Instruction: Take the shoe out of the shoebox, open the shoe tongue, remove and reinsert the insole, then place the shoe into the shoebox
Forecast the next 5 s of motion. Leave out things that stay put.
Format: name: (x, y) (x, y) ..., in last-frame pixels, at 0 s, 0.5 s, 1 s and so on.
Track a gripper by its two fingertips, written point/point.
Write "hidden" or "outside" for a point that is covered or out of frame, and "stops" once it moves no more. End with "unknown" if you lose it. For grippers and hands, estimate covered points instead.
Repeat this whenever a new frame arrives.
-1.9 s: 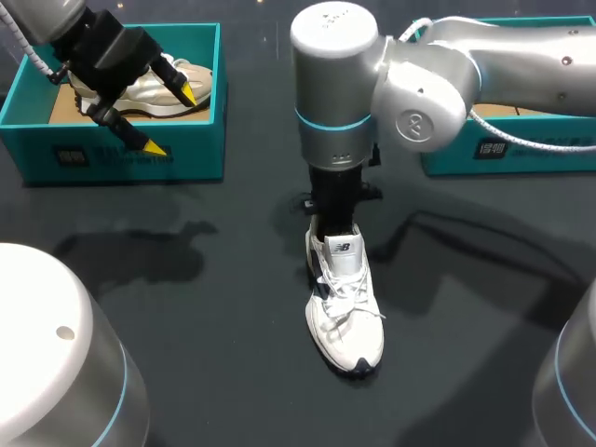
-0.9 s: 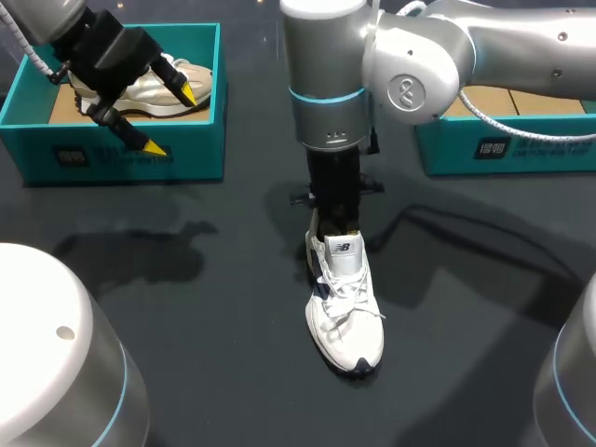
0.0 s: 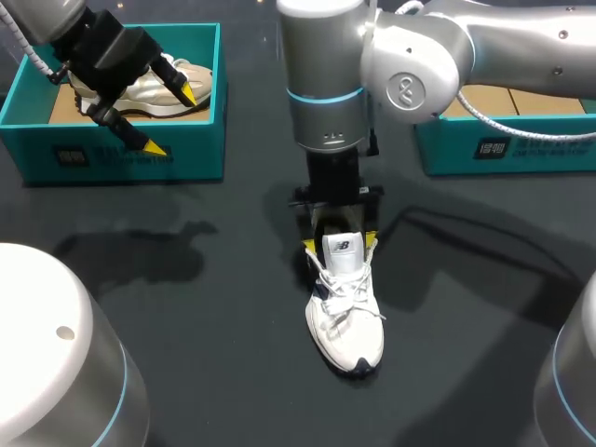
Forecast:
robot's right gripper: (315, 252)/(360, 246) (320, 253)/(357, 248) (313, 253)/(365, 246) (316, 255)/(367, 249) (315, 264)/(366, 257) (338, 287)/(367, 284) (348, 277)/(366, 275) (344, 257)/(355, 255) (341, 253)/(352, 251) (342, 245)/(353, 243) (335, 237)/(351, 229)

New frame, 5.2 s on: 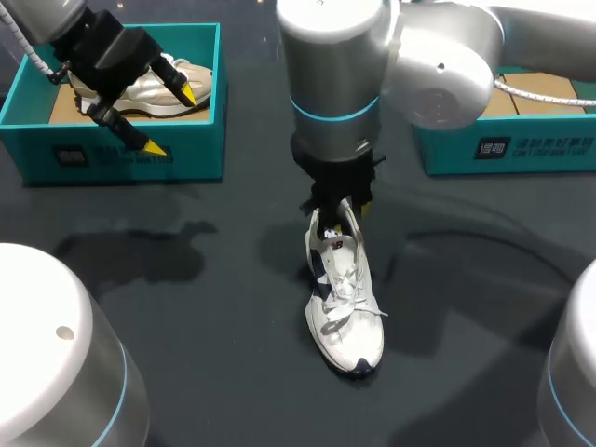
white and navy sneaker: (344, 289) (344, 289) (344, 289) (344, 289) (344, 289) (344, 289) (344, 289) (344, 289) (344, 289) (336, 291) (351, 271)
robot's right gripper: (336, 230)/(354, 216) (324, 240)/(345, 196) (326, 221)/(330, 175) (325, 218)/(320, 174) (332, 217)/(326, 176) (334, 222)/(329, 184) (332, 228)/(328, 193) (329, 229)/(326, 203) (328, 229)/(326, 211) (328, 225)/(327, 218) (338, 202)/(337, 195)

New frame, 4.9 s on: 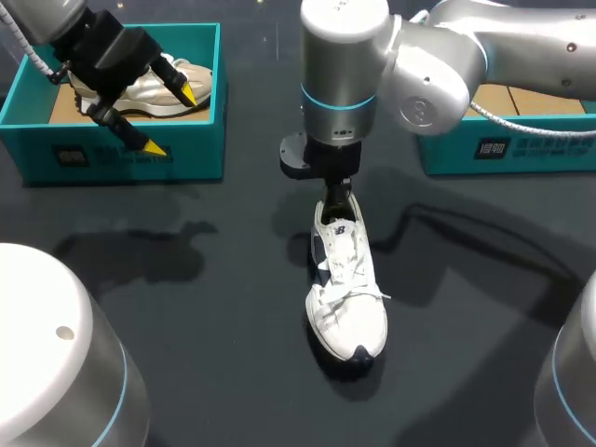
white and navy sneaker: (345, 280) (376, 236) (413, 192) (468, 138) (512, 104) (563, 79) (592, 64) (594, 61) (590, 74) (569, 67) (550, 52)
robot's right gripper: (333, 210)/(332, 203) (363, 153)/(361, 146) (377, 134)/(375, 127) (464, 60)/(462, 53) (468, 53)/(466, 46) (545, 12)/(542, 6) (571, 7)/(568, 0) outside outside outside outside

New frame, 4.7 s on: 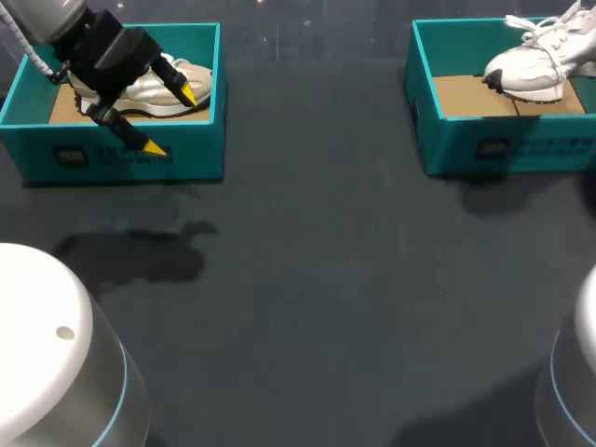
white and navy sneaker: (557, 56) (546, 49) (537, 44) (536, 52) (531, 61) (529, 70) (530, 82) (523, 95) (519, 102) (514, 105) (513, 108)
robot's right gripper: outside outside outside outside outside outside outside outside outside (585, 113)/(593, 111) (580, 121)/(588, 120)

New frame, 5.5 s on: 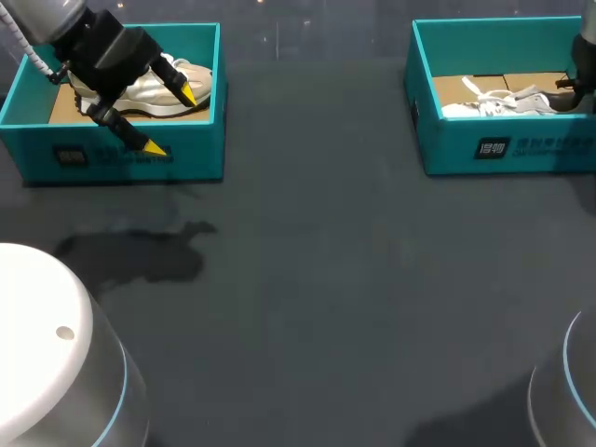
robot's left gripper: (189, 110)/(163, 153) (189, 110)/(163, 153) (189, 110)/(163, 153) (189, 110)/(163, 153) (189, 110)/(163, 153) (189, 110)/(163, 153) (189, 110)/(163, 153) (189, 110)/(163, 153) (142, 51)/(104, 92) (106, 14)/(60, 39) (96, 7)/(50, 22)
robot's right gripper: (581, 123)/(589, 122) (581, 122)/(589, 121) (577, 124)/(587, 123) (573, 123)/(589, 121) (570, 116)/(594, 114) (559, 95)/outside (553, 83)/outside stops

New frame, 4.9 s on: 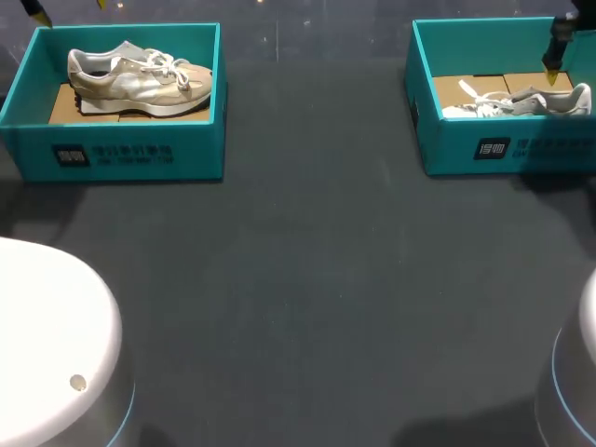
beige sneaker: (139, 83) (139, 83) (139, 83) (139, 83) (139, 83) (139, 83) (138, 81) (137, 72) (135, 63) (133, 50) (130, 24)
robot's left gripper: (98, 7)/(52, 24) (82, 4)/(38, 16) (88, 15)/(46, 24) (87, 46)/(53, 50) (89, 64)/(54, 65) (93, 71)/(59, 72) (91, 78)/(60, 79) (86, 85)/(63, 85) (75, 84)/(68, 84) (72, 57)/(64, 58) (66, 26)/(58, 27)

